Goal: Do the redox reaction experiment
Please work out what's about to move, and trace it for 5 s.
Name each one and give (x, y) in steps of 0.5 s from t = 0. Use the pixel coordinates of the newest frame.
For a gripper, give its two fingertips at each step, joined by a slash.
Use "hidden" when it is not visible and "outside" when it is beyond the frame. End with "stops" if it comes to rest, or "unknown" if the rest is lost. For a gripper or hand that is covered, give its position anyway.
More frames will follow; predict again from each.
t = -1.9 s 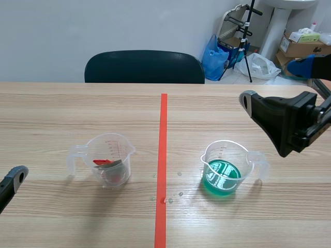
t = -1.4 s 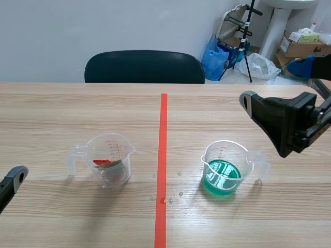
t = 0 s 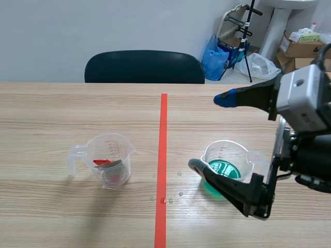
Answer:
metal strip with red holder: (109, 168) (109, 168) (109, 168) (109, 168) (109, 165) (110, 161) (111, 161) (113, 145) (109, 137) (97, 107) (89, 90)
robot's right gripper: (196, 159)/(219, 102) (150, 177)/(169, 120) (116, 173)/(133, 119) (91, 179)/(111, 125) (95, 169)/(108, 132) (100, 148)/(100, 147) (101, 149)/(101, 147) (106, 125)/(106, 124) (95, 111)/(96, 110) (83, 71)/(84, 70) (67, 42)/(68, 41)

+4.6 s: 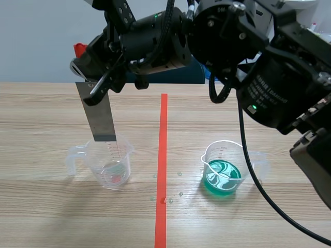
metal strip with red holder: (95, 101) (88, 87) (87, 85) (87, 84) stops
robot's right gripper: (77, 63)/(78, 62) (66, 40)/(67, 39) (64, 37)/(66, 36) (64, 36)/(65, 36) stops

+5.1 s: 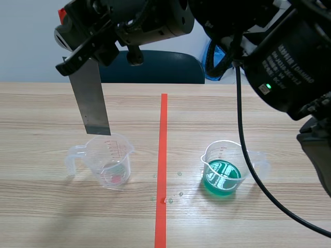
metal strip with red holder: (86, 82) (146, 72) (197, 74) (238, 88) (258, 97) stops
robot's right gripper: (62, 34)/(64, 33) (118, 21)/(119, 20) (196, 37)/(197, 36) (246, 48)/(247, 47) (260, 53)/(261, 52) stops

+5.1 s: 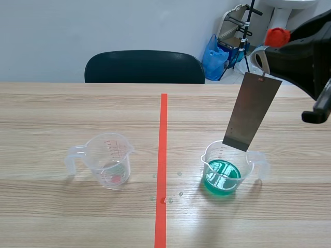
robot's left gripper: outside outside outside outside (60, 134)/(60, 134) (145, 111)/(145, 111) (188, 113)/(188, 113) (212, 112)/(212, 112) (215, 114)/(215, 114) (185, 113)/(185, 113) (45, 142)/(45, 142)

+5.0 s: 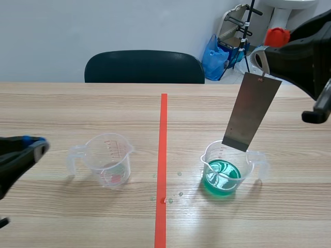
robot's left gripper: (45, 142)/(45, 142) outside outside outside stops

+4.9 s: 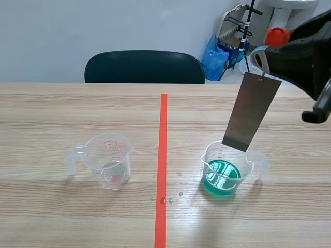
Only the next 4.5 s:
metal strip with red holder: (256, 97) (252, 108) (247, 121) (241, 133) (229, 145) (227, 149) stops
robot's right gripper: (260, 53)/(261, 52) (256, 67)/(257, 66) (255, 85)/(256, 85) (247, 99)/(248, 99) (230, 122)/(231, 121) (227, 122)/(228, 121) stops

